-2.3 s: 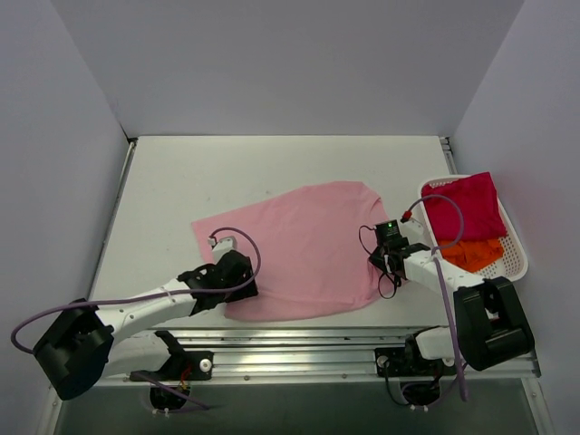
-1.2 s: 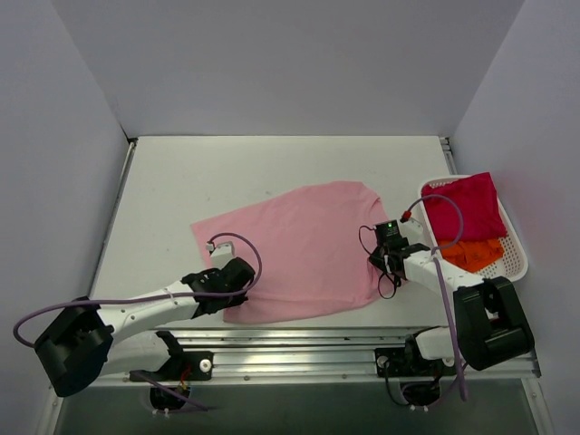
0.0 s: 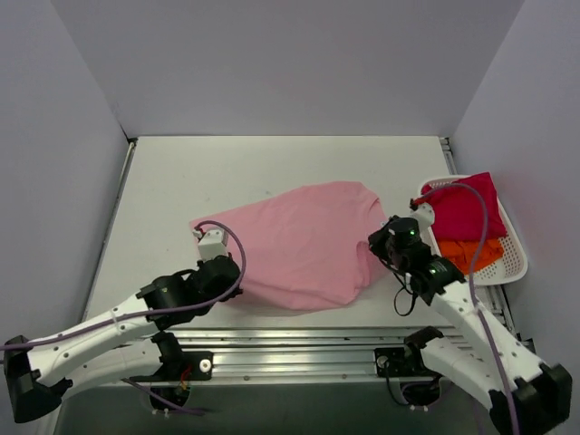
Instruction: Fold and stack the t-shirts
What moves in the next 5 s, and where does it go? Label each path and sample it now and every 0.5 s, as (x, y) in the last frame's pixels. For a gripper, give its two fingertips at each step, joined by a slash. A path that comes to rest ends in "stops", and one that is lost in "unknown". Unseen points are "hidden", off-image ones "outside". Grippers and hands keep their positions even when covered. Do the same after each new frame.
pink t-shirt: (296, 247) (318, 258) (335, 295) (336, 293) (309, 262) (289, 240) (277, 219) (276, 217) (276, 217) (279, 216) (284, 215)
robot's left gripper: (239, 276)/(239, 276) (219, 249)/(219, 249) (122, 242)/(122, 242) (180, 170)/(180, 171) (211, 181)/(211, 181) (214, 148)/(214, 148) (183, 152)/(203, 137) (173, 198)/(196, 179) (177, 216)/(200, 198) stops
robot's right gripper: (369, 236)/(369, 236) (478, 230)/(478, 230) outside (465, 116)/(465, 116) (372, 160)/(372, 160) (344, 133)/(359, 148) (359, 115)/(377, 132) (357, 197)/(375, 220) (356, 235)/(375, 257) (361, 245)/(361, 245) (372, 237)/(372, 237)

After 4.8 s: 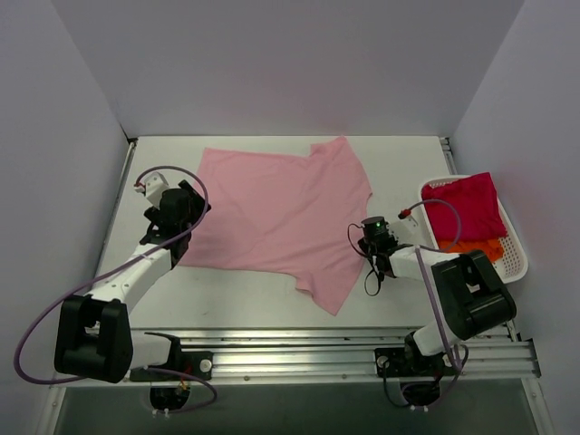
pink t-shirt: (281, 216) (286, 213) (286, 212) (286, 212) (286, 212) (286, 212) (288, 212) (291, 211) stops
robot's left gripper: (178, 216)/(200, 198) (177, 215)/(200, 197) (171, 214)/(194, 195) (172, 240)/(197, 222) (174, 251)/(198, 233) (174, 253)/(198, 234) (182, 259)/(207, 241) (194, 275)/(219, 257) (198, 290)/(223, 270) (195, 290)/(214, 271) (199, 282)/(211, 270)
robot's right gripper: (366, 241)/(366, 241) (372, 231)/(372, 231) (379, 215)/(396, 239) (362, 243)/(381, 264) (340, 278)/(360, 296) (333, 289)/(338, 293) (350, 288)/(350, 288) (365, 279)/(365, 279) (374, 270)/(374, 270) (372, 266)/(372, 266) (377, 260)/(377, 260)

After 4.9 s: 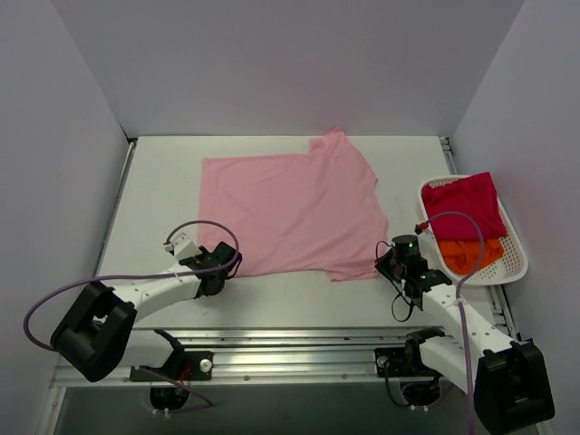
pink t-shirt: (295, 211) (295, 210) (296, 206) (296, 199) (295, 194) (294, 192) (294, 191) (293, 191) stops
robot's left gripper: (198, 283)/(211, 271) (206, 273)/(206, 273) (205, 262)/(205, 262) (201, 244)/(201, 244) (207, 221)/(210, 218) (191, 208)/(210, 189) (183, 221)/(204, 202) (187, 226)/(208, 208) (187, 225)/(207, 208) (183, 224)/(203, 207) (183, 222)/(203, 205)
robot's right gripper: (376, 261)/(376, 261) (381, 259)/(381, 259) (385, 248)/(385, 248) (382, 228)/(382, 228) (360, 191)/(362, 193) (359, 155)/(378, 177) (336, 208)/(355, 226) (332, 205)/(348, 221) (338, 192)/(351, 206) (342, 180)/(355, 195) (358, 187)/(369, 199)

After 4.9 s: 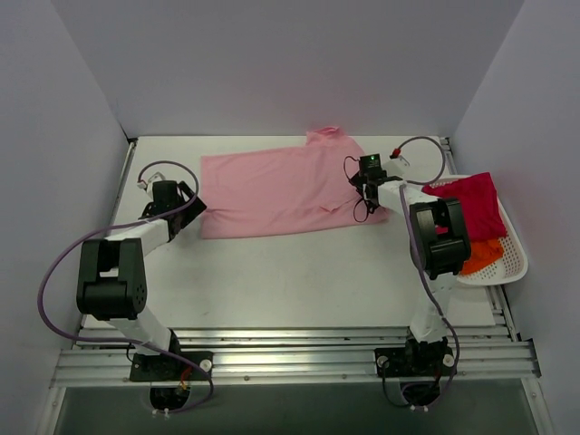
pink t-shirt: (292, 187) (292, 187) (292, 187) (292, 187) (293, 185) (294, 184) (295, 185) (295, 185) (295, 184) (295, 184) (297, 197)
robot's left gripper: (183, 222)/(203, 205) (183, 221)/(203, 204) (183, 221)/(203, 204) (183, 221)/(203, 204) (183, 221)/(203, 204) (184, 222)/(204, 205) (183, 225)/(203, 208) (197, 222)/(219, 207) (205, 239)/(227, 223) (218, 228)/(219, 227) (214, 230)/(214, 230)
robot's right gripper: (357, 184)/(369, 196) (355, 182)/(365, 193) (347, 182)/(353, 188) (349, 185)/(349, 185) (345, 164)/(345, 164) (339, 156)/(353, 172) (370, 173)/(384, 192) (376, 209)/(390, 227) (373, 213)/(383, 226) (378, 211)/(378, 211) (382, 234)/(382, 234)

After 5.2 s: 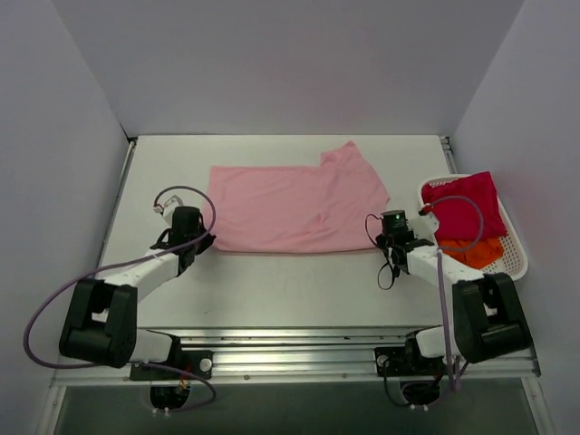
pink t-shirt: (298, 205) (297, 227) stops
robot's left gripper: (210, 237)/(210, 237) (187, 264)/(208, 245) (187, 236)/(209, 218) (192, 199)/(212, 183) (194, 200)/(214, 184) (195, 198)/(215, 183) (190, 203)/(210, 186) (194, 197)/(211, 181) (202, 193)/(213, 184) (209, 190)/(209, 190) (206, 186)/(206, 186)
robot's right gripper: (384, 241)/(384, 241) (387, 248)/(403, 273) (377, 196)/(396, 219) (346, 149)/(366, 165) (344, 149)/(362, 163) (342, 164)/(343, 164) (344, 166)/(344, 166) (347, 170)/(347, 170) (347, 169)/(347, 169) (348, 169)/(348, 169) (354, 166)/(354, 166)

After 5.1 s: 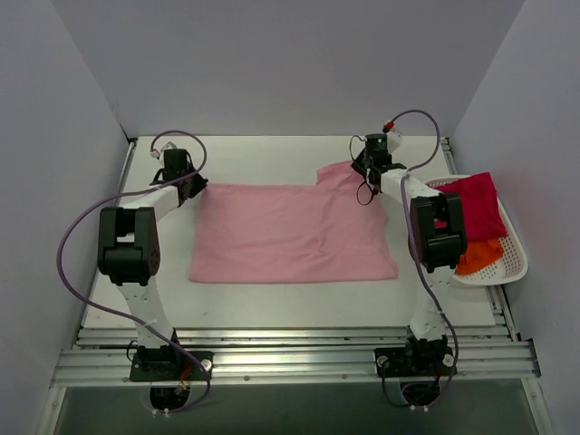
pink t-shirt: (295, 229) (294, 237) (293, 247) (294, 251) (293, 250) (287, 243) (276, 223) (276, 216) stops
robot's left gripper: (205, 183)/(205, 183) (201, 197)/(201, 197) (197, 226)/(197, 226) (178, 253)/(199, 233) (181, 225)/(202, 206) (184, 217)/(206, 199) (181, 212)/(202, 194) (181, 211)/(202, 193) (180, 214)/(201, 196) (179, 216)/(200, 198) (178, 219)/(199, 201)
robot's right gripper: (356, 163)/(356, 163) (358, 177)/(358, 177) (370, 216)/(370, 216) (367, 233)/(389, 253) (363, 224)/(384, 242) (362, 220)/(362, 220) (315, 149)/(324, 158) (346, 152)/(367, 171) (278, 248)/(304, 260) (236, 270)/(262, 279) (238, 286)/(241, 287)

